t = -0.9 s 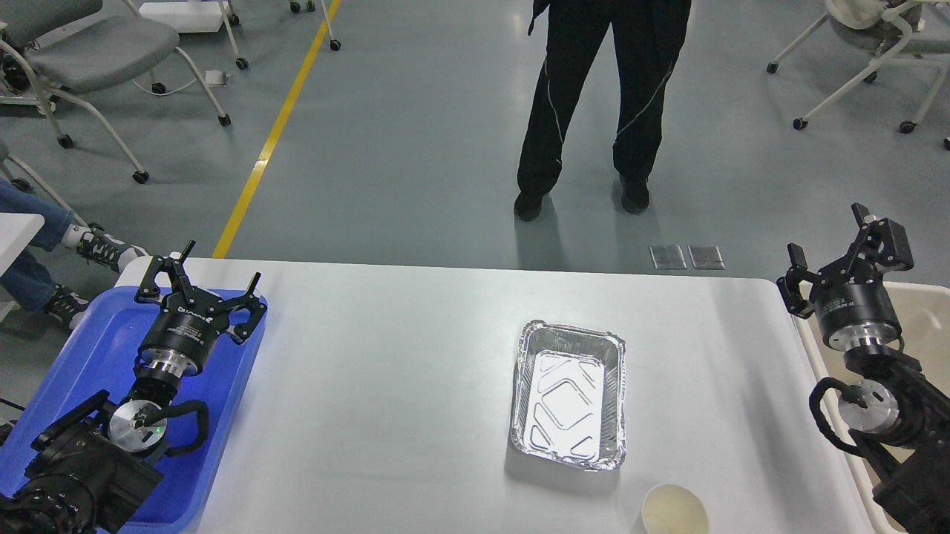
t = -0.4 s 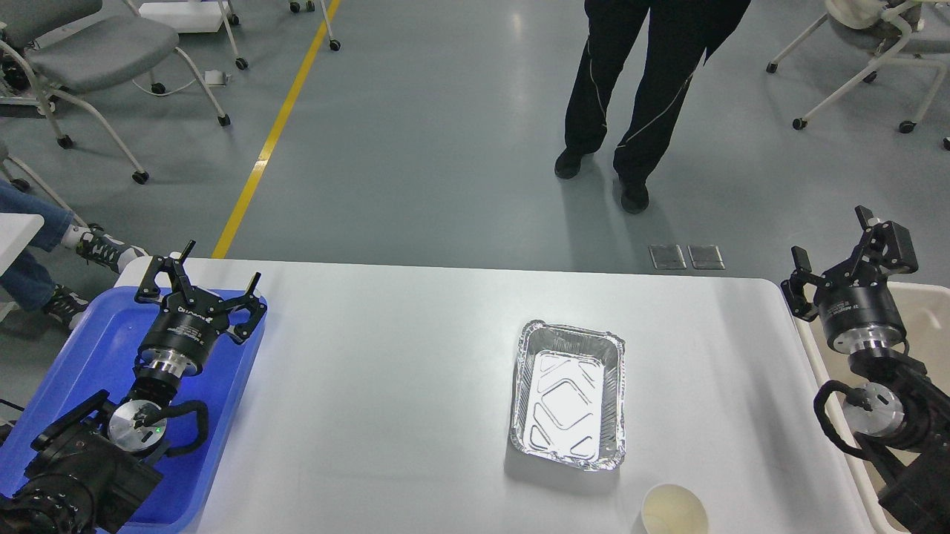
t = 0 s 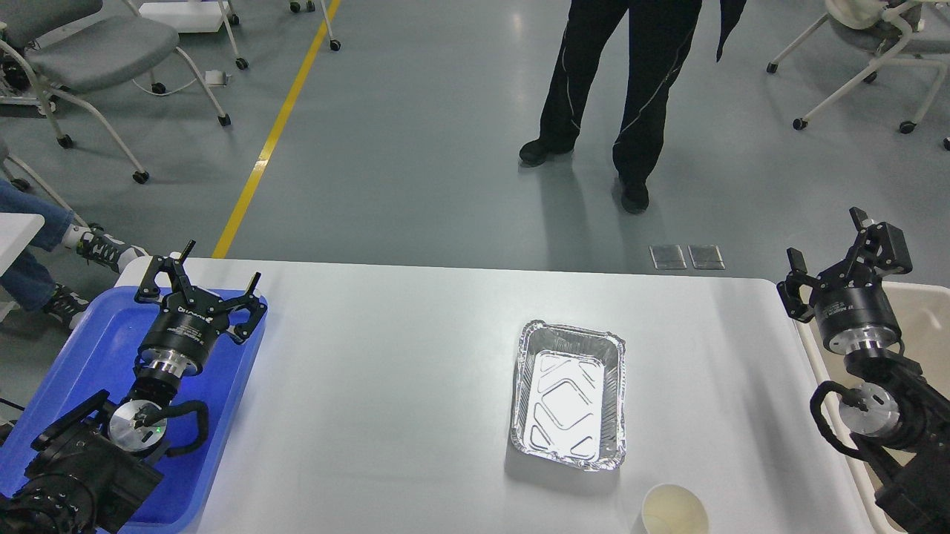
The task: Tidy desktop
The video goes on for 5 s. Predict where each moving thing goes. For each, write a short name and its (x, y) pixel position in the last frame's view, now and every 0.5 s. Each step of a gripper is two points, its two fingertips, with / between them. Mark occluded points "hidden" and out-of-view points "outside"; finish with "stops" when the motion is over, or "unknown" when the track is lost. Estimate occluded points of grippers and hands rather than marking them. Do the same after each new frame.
white paper cup: (671, 519) (671, 519) (671, 519) (671, 519) (671, 519) (671, 519) (671, 519) (671, 519) (671, 519) (672, 520) (687, 509)
robot's right gripper: (870, 210)/(809, 246) (849, 191)/(797, 233) (854, 132)/(824, 185) (753, 170)/(784, 199) (712, 274)/(760, 272) (705, 392)/(751, 377) (686, 466)/(732, 453) (664, 482)/(709, 475) (655, 504)/(700, 500) (667, 503)/(671, 503) (680, 495)/(680, 495)

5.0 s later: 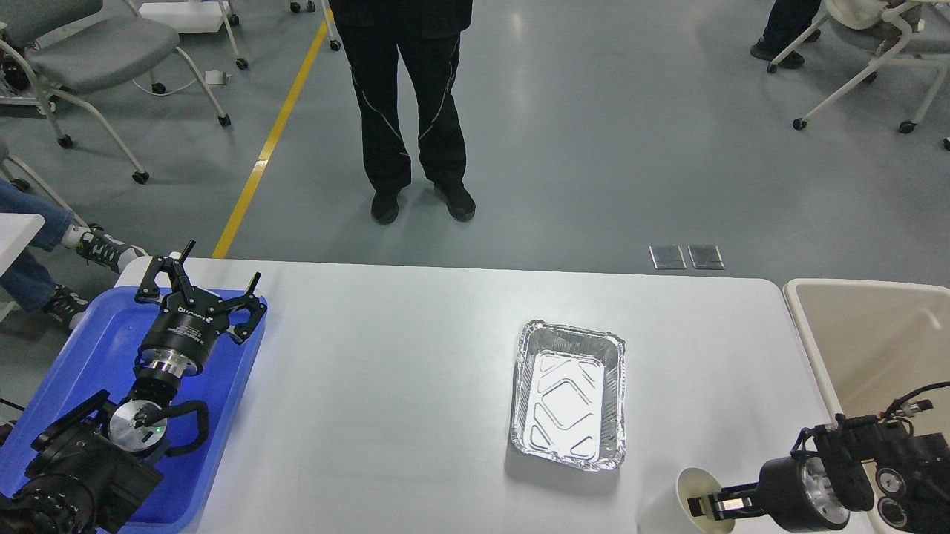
white paper cup: (687, 509) (695, 462) (686, 377) (682, 272) (812, 174) (949, 193) hidden (944, 369) (923, 387) hidden hidden
robot's right gripper: (680, 495)/(680, 495) (686, 449)/(686, 449) (676, 361)/(676, 361) (673, 262)/(673, 262) (799, 164)/(799, 164) outside outside outside (931, 369)/outside outside outside/(939, 264)

